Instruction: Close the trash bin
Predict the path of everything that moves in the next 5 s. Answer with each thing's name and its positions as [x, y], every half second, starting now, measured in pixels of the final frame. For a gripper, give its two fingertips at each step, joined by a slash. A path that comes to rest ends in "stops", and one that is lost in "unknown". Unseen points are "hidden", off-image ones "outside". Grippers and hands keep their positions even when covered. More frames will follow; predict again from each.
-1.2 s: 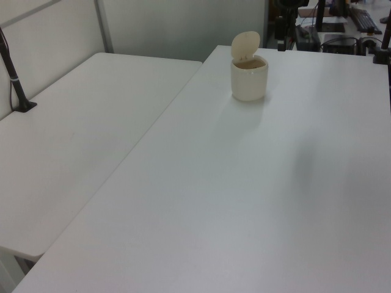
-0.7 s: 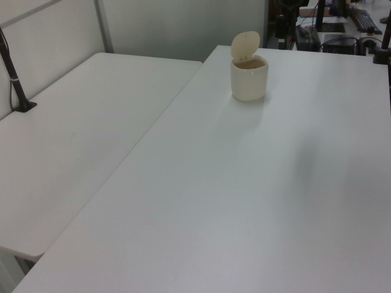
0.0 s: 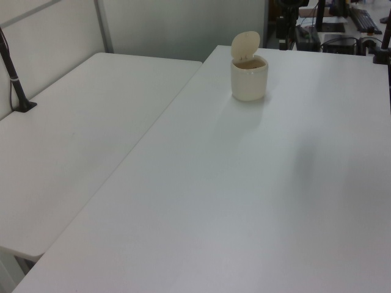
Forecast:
cream trash bin lid: [246, 46] [246, 46] [246, 46] [246, 46] [246, 46] [246, 48] [248, 55] [249, 62] stops
gripper: [291, 38]/[284, 50] [284, 46]/[284, 47] [274, 39]/[274, 39] [258, 21]/[257, 21] [250, 24]/[250, 24] [248, 32]/[248, 32] [253, 53]/[253, 54] [255, 64]/[255, 65] [255, 65]/[255, 65] [248, 52]/[248, 52] [263, 57]/[262, 58]

